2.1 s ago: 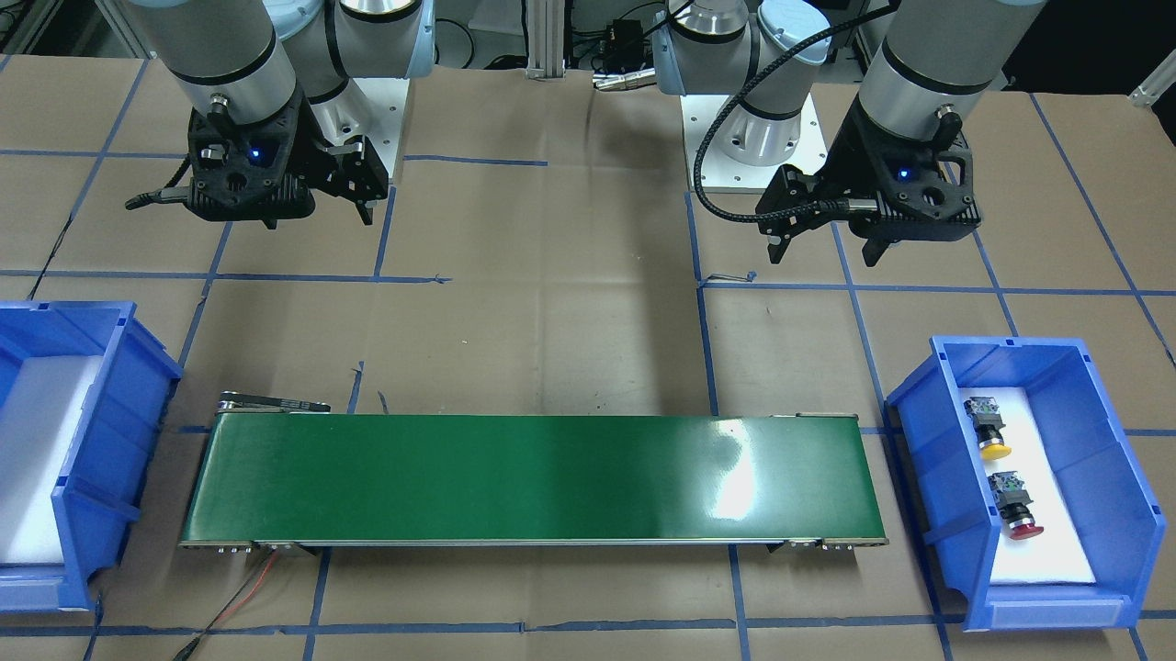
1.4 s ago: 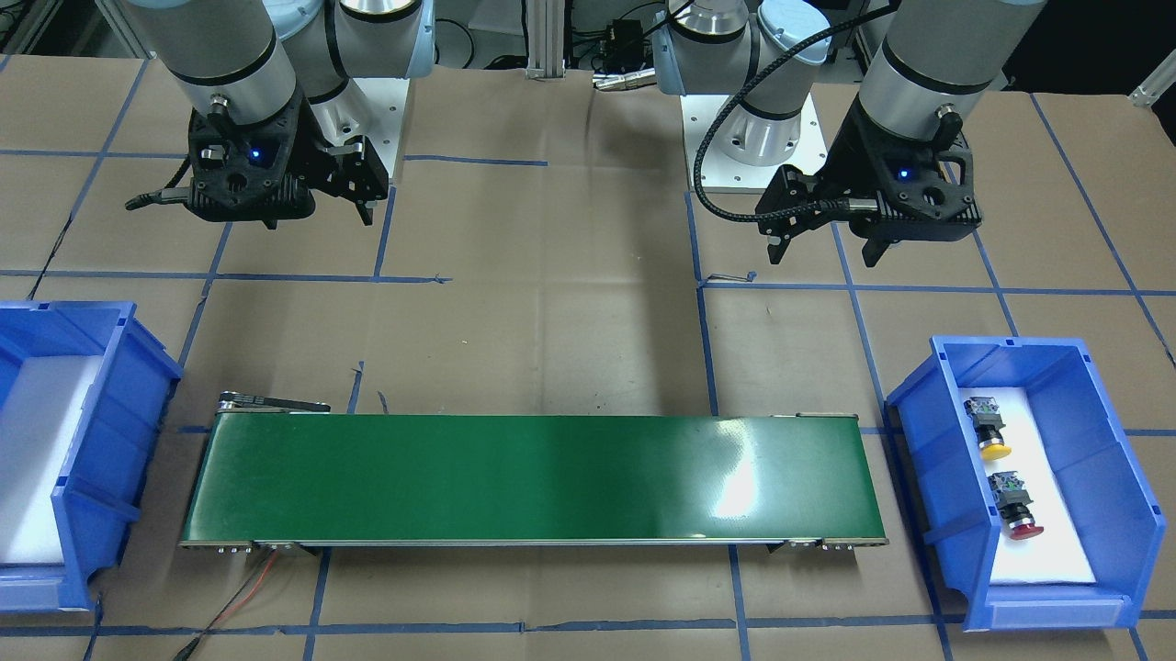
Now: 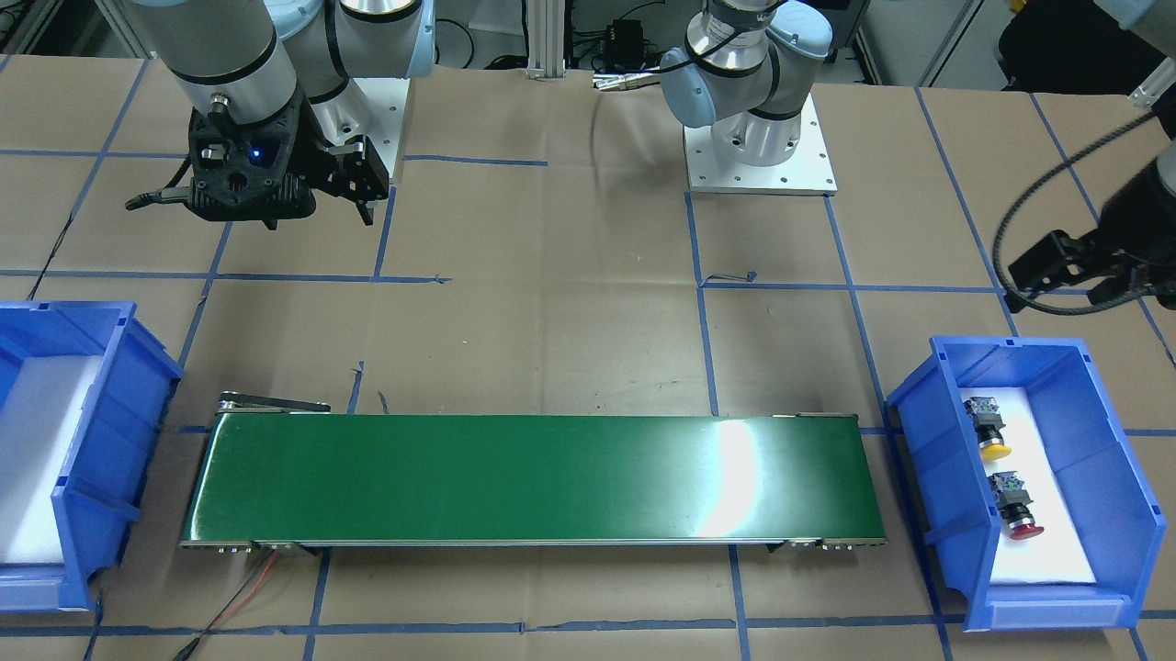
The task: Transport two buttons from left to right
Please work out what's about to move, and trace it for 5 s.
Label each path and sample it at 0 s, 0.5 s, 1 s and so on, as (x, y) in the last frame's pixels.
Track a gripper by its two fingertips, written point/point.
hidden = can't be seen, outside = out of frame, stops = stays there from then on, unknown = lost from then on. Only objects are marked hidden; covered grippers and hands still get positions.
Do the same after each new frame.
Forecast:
yellow push button: (989, 428) (989, 428) (989, 428) (989, 428) (989, 428) (1005, 423) (1022, 419) (1033, 415) (1009, 418) (985, 420) (916, 435)
robot's left gripper: (1082, 304)/(1005, 306) (1113, 352)/(1040, 352) (1082, 394)/(1014, 392) (1043, 416)/(978, 415) (1014, 427)/(953, 427) (1004, 431)/(952, 430) (998, 432)/(970, 432) (1057, 415)/(1027, 415) (1107, 388)/(1075, 388) (1013, 412)/(980, 415) (861, 443)/(829, 448)

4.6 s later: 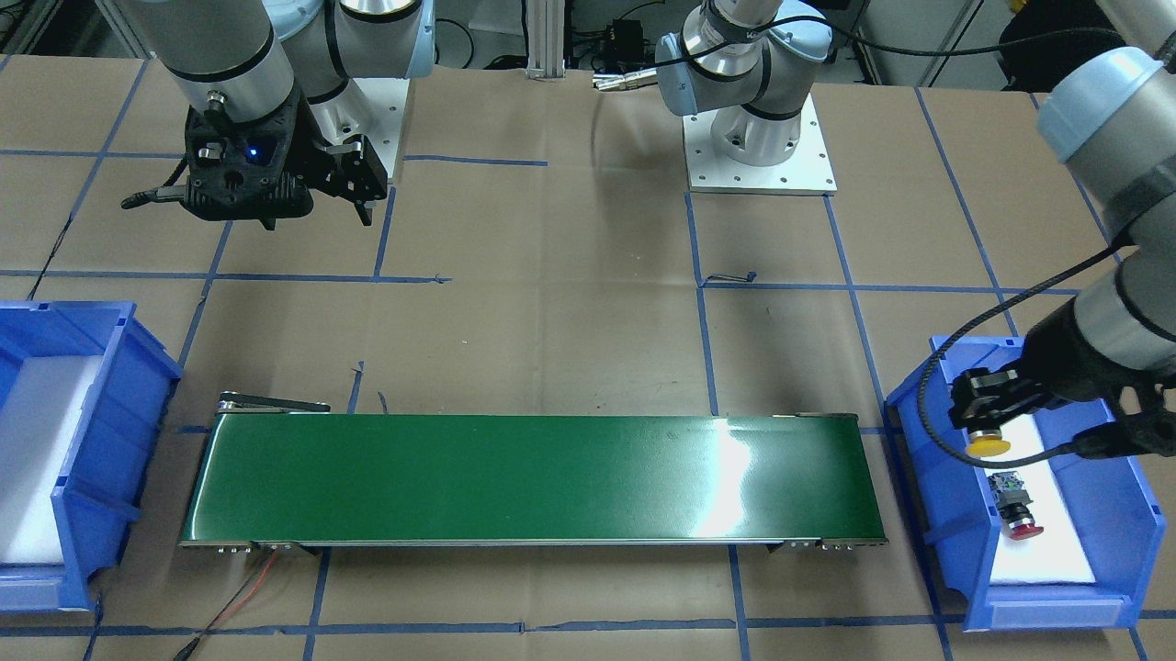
yellow push button: (981, 420) (905, 438) (830, 455) (778, 464) (759, 463) (741, 463) (724, 463) (708, 463) (693, 463) (673, 463) (653, 463)
robot's left gripper: (990, 416)/(956, 419) (845, 449)/(813, 455) (802, 456)/(773, 462) (816, 455)/(763, 465) (847, 448)/(777, 461) (885, 414)/(808, 428) (951, 418)/(871, 431) (1065, 417)/(988, 425) (1115, 432)/(1042, 434) (1092, 476)/(1023, 479) (1065, 501)/(999, 504)

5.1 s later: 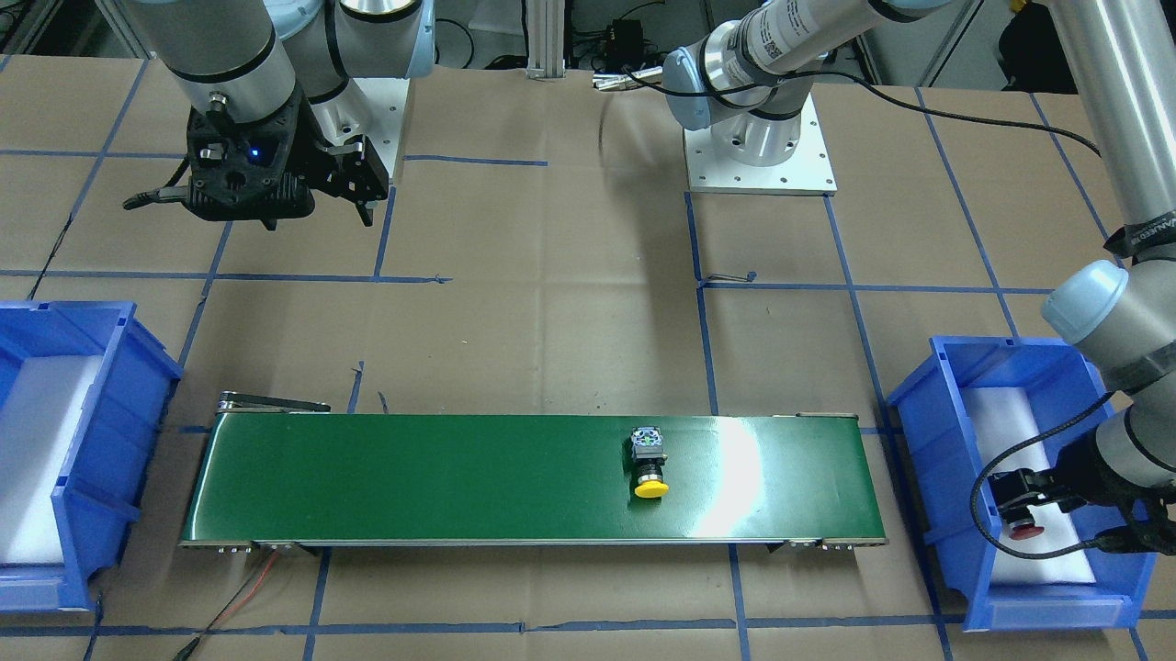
yellow push button: (647, 463) (628, 463) (610, 463) (591, 463) (571, 463) (552, 463) (532, 463) (512, 463) (492, 463) (471, 463) (451, 463)
red push button: (1014, 505) (1022, 506) (1029, 507) (1054, 494) (1072, 464) (1081, 426) (1025, 414) (921, 423) (875, 441) (839, 460) (819, 465)
robot's left gripper: (1058, 505)/(992, 508) (1041, 506)/(981, 508) (1027, 509)/(997, 510) (1054, 505)/(1023, 505) (1089, 451)/(1055, 452) (1102, 413)/(1066, 412) (1043, 420)/(1007, 419) (935, 427)/(898, 426) (864, 445)/(829, 445) (846, 464)/(814, 465) (841, 464)/(808, 465)
robot's right gripper: (366, 220)/(279, 224) (366, 225)/(278, 229) (366, 226)/(278, 230) (369, 256)/(281, 261) (372, 298)/(284, 304) (371, 324)/(282, 330) (373, 337)/(285, 343) (375, 360)/(288, 366) (377, 394)/(289, 400) stops

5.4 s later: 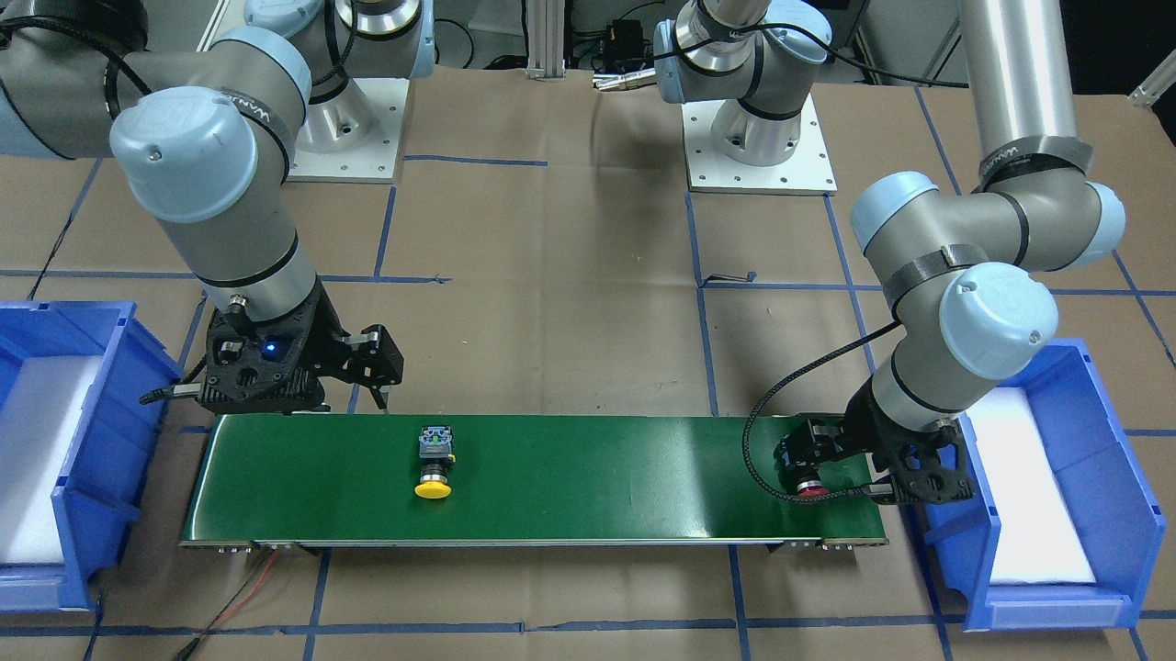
yellow push button: (434, 463) (413, 463) (397, 464) (367, 463) (249, 451) (130, 440) (46, 432) hidden hidden (51, 398) (56, 400)
red push button: (803, 468) (782, 470) (766, 470) (750, 470) (726, 470) (702, 470) (680, 470) (662, 470) (642, 470) (624, 470) (604, 470)
robot's left gripper: (867, 463)/(799, 466) (889, 434)/(813, 436) (874, 335)/(795, 335) (849, 264)/(767, 262) (862, 264)/(778, 261) (861, 255)/(775, 252) stops
robot's right gripper: (380, 401)/(295, 406) (385, 424)/(303, 429) (398, 453)/(321, 457) (413, 460)/(343, 465) (381, 460)/(337, 462) (286, 449)/(250, 449) (43, 419)/outside outside (39, 395)/(3, 403) (82, 398)/(49, 406) (86, 398)/(54, 406)

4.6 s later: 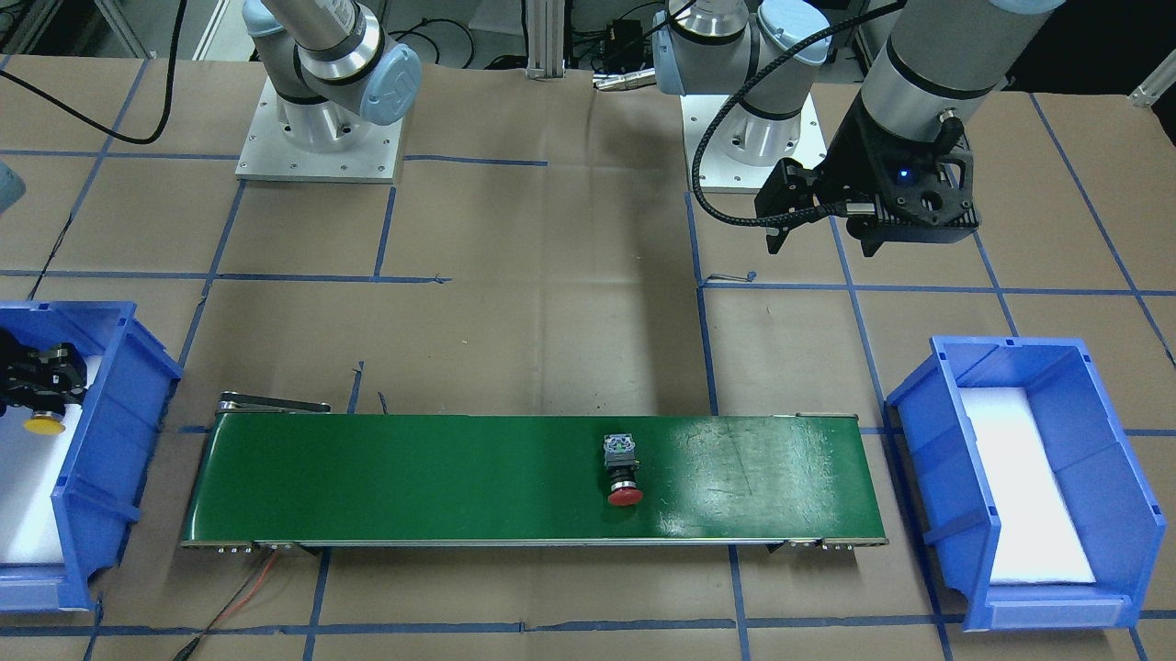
red push button: (621, 470) (601, 470) (581, 470) (562, 470) (549, 470) (526, 470) (504, 470) (487, 470) (470, 470) (447, 470) (428, 470)
robot's right gripper: (83, 398)/(51, 406) (87, 398)/(54, 406) (93, 388)/(18, 406) (43, 377)/outside (1, 391)/outside (162, 392)/(47, 395) (276, 372)/(168, 368) (311, 361)/(209, 358) (330, 357)/(234, 352) (337, 365)/(244, 361) (352, 375)/(264, 372)

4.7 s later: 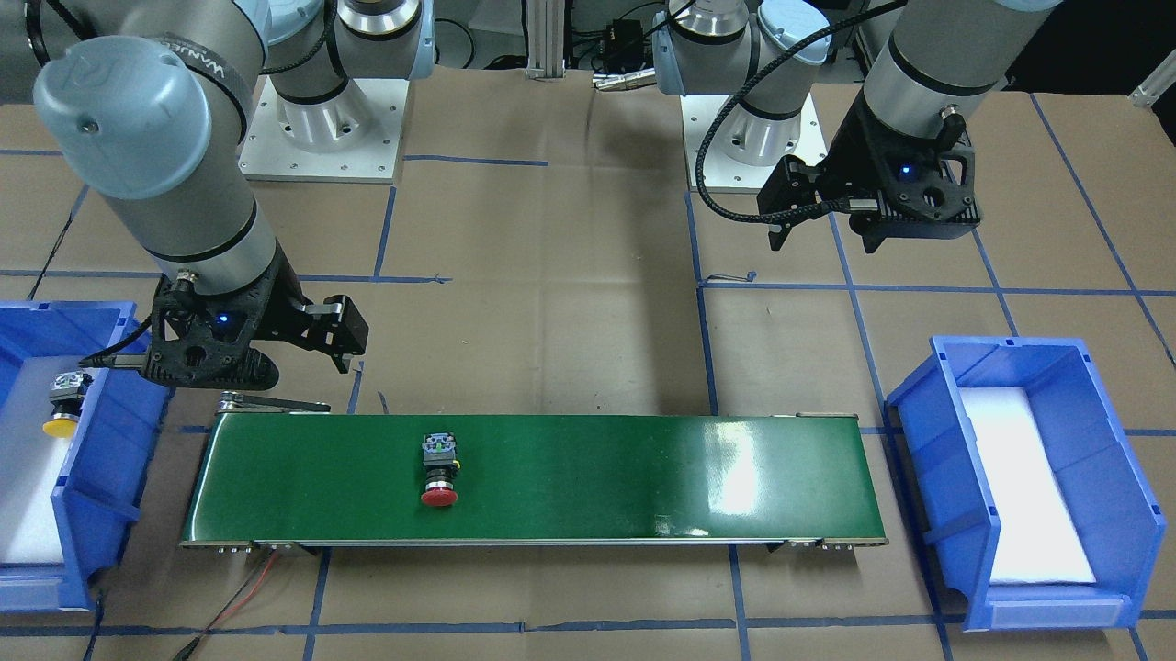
red push button: (439, 470) (420, 471) (401, 472) (389, 471) (380, 469) (355, 459) (253, 434) (46, 402) hidden hidden hidden
robot's right gripper: (342, 364)/(251, 360) (370, 395)/(284, 393) (401, 436)/(319, 438) (413, 450)/(337, 452) (413, 464)/(344, 467) (387, 458)/(352, 459) (299, 426)/(260, 424) (63, 403)/(16, 402) outside outside (32, 469)/outside

